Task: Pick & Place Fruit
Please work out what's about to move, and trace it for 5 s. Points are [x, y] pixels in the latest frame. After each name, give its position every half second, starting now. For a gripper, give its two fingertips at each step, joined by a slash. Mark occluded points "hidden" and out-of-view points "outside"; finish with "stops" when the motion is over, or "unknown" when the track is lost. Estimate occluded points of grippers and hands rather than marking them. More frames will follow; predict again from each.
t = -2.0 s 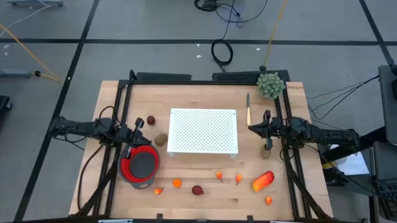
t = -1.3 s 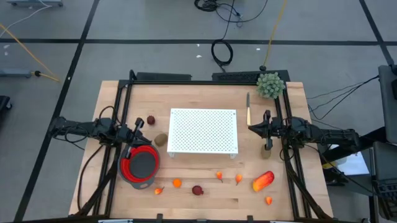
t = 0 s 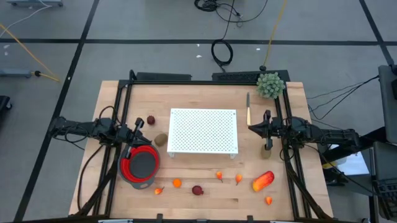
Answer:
robot's left gripper: [152, 143]/[151, 144] [152, 143]/[152, 144] [152, 141]/[152, 141] [150, 138]/[150, 139] [145, 137]/[144, 138] [157, 129]/[157, 129] [147, 134]/[147, 134] [135, 141]/[135, 141] [129, 157]/[129, 157] [121, 172]/[121, 172] [114, 171]/[115, 171]
robot's right gripper: [247, 129]/[247, 129] [247, 125]/[247, 125] [247, 125]/[247, 125] [249, 122]/[249, 122] [251, 120]/[251, 120] [251, 129]/[250, 129] stops

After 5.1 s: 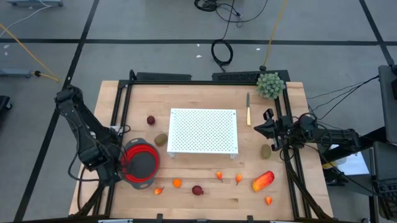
red and gray colander: [139, 164] [139, 164] [139, 164] [138, 164] [138, 165] [139, 168] [137, 173] [139, 182] [141, 191] [146, 197] [163, 190]
robot's left gripper: [114, 169]/[115, 169] [110, 165]/[120, 166] [111, 164]/[123, 166] [115, 166]/[126, 168] [119, 166]/[122, 166] [120, 166]/[120, 166] [116, 169]/[116, 169] [114, 171]/[114, 171] [114, 180]/[114, 180] [136, 190]/[136, 190] [154, 180]/[154, 180]

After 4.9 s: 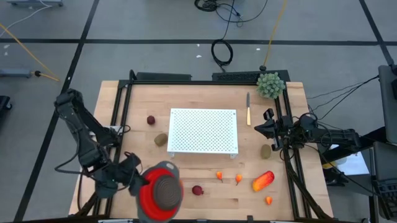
red and gray colander: [159, 194] [175, 175] [178, 155] [182, 139] [186, 132] [187, 127] [188, 129] [189, 132] [190, 133] [192, 133] [192, 136]
robot's left gripper: [151, 183]/[151, 183] [163, 168]/[163, 168] [164, 147]/[164, 147] [167, 136]/[167, 136] [172, 127]/[172, 127] [171, 123]/[171, 123] [171, 122]/[171, 122] [174, 126]/[174, 126] [175, 127]/[175, 127] stops

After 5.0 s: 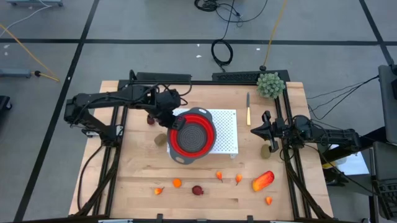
robot's left gripper: [177, 128]/[177, 128] [176, 126]/[176, 126] [176, 125]/[176, 125] [174, 128]/[174, 128] [174, 125]/[174, 125] [175, 124]/[175, 125] [172, 124]/[176, 125] [166, 122]/[171, 125] [152, 110]/[158, 112] [139, 104]/[145, 107] [144, 110]/[144, 110]

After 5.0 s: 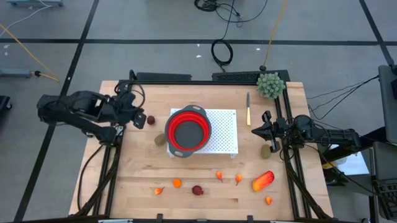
robot's left gripper: [144, 110]/[144, 110] [152, 126]/[152, 126] [155, 142]/[155, 142] [157, 146]/[157, 146] [152, 137]/[152, 137] [153, 134]/[153, 134] stops
robot's right gripper: [249, 133]/[249, 133] [249, 133]/[249, 133] [249, 133]/[249, 133] [249, 133]/[249, 133] [249, 133]/[249, 133] [249, 133]/[249, 133] [249, 137]/[249, 137] [252, 135]/[252, 135] [251, 136]/[251, 136] [251, 137]/[251, 137] [249, 145]/[249, 145]

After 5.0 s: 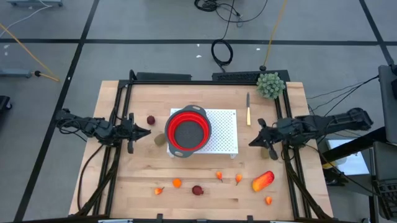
robot's right gripper: [249, 145]/[249, 145] [250, 153]/[250, 153] [260, 154]/[260, 154] [270, 149]/[270, 149] [269, 149]/[271, 146] [267, 152]/[273, 144] [267, 150]/[275, 143] [267, 150]/[275, 143] [262, 152]/[271, 146] stops

